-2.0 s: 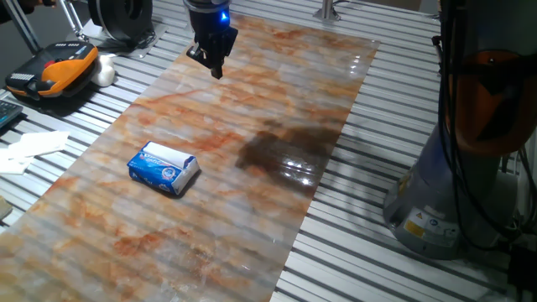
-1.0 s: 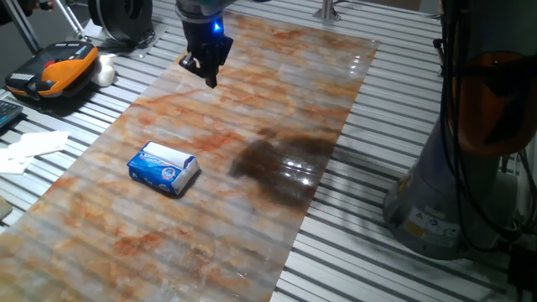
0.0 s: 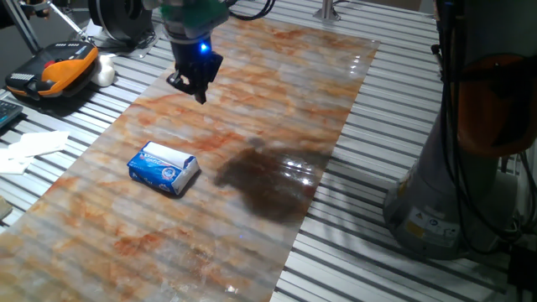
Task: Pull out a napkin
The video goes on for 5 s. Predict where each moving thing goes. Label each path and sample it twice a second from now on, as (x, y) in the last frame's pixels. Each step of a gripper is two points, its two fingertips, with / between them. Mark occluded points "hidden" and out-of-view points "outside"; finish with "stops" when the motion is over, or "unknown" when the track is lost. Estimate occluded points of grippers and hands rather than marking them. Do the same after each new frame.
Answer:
gripper: (202, 100)/(202, 100) (194, 111)/(194, 111) (188, 117)/(188, 117) (185, 123)/(185, 123) (182, 126)/(182, 126) (182, 131)/(182, 131) (182, 135)/(182, 135) (182, 138)/(182, 138) (182, 141)/(182, 141) stops

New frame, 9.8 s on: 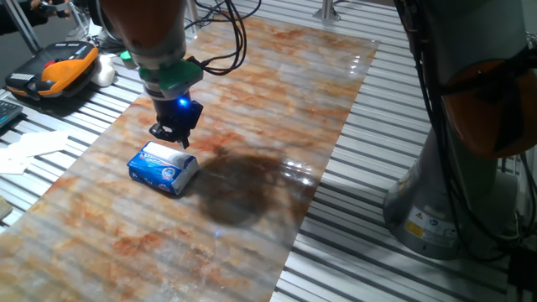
gripper: (184, 145)/(184, 145) (184, 145)/(184, 145) (183, 148)/(183, 148) (181, 148)/(181, 148) (176, 150)/(183, 146) (169, 155)/(188, 144) (163, 159)/(189, 145) stops

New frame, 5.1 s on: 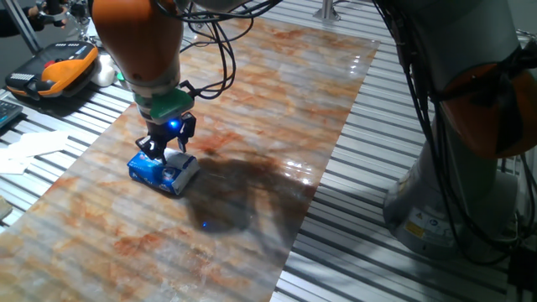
gripper: (164, 161)/(181, 151) (164, 163)/(181, 153) (164, 163)/(181, 153) (167, 162)/(178, 156) (167, 163)/(178, 157) (169, 161)/(175, 157) (170, 157)/(173, 155) (170, 154)/(173, 153) (171, 154)/(171, 154) (170, 152)/(170, 152) (166, 148)/(166, 148)

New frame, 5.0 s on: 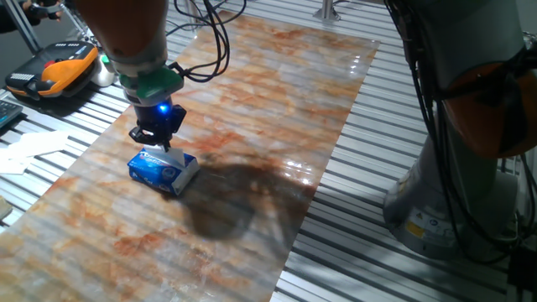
white paper napkin: (165, 155) (164, 154) (164, 153) (163, 151) (161, 148) (158, 143) (157, 130) (160, 118) (169, 107) (176, 100) (182, 95)
gripper: (166, 148)/(166, 148) (165, 146)/(165, 146) (163, 143)/(163, 143) (162, 140)/(162, 140) (159, 132)/(159, 132) (155, 124)/(155, 124) (151, 110)/(151, 110) (153, 94)/(153, 94) (163, 88)/(163, 88) (171, 78)/(171, 78) (179, 76)/(179, 76)

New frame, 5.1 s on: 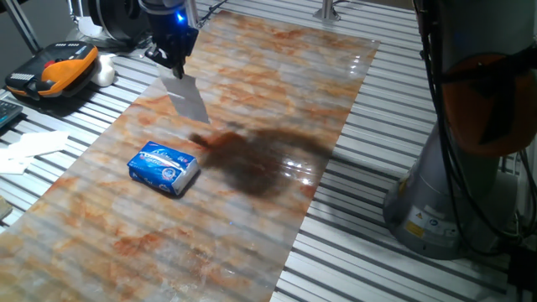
white paper napkin: (184, 95) (186, 96) (192, 93) (191, 95) (189, 97) (188, 98) (185, 100) (182, 106) (190, 131) (193, 141) (193, 141)
gripper: (179, 75)/(179, 75) (183, 76)/(183, 76) (190, 76)/(190, 76) (189, 76)/(190, 76) (185, 78)/(197, 71) (183, 80)/(206, 67) (181, 80)/(205, 68) (175, 80)/(200, 67) stops

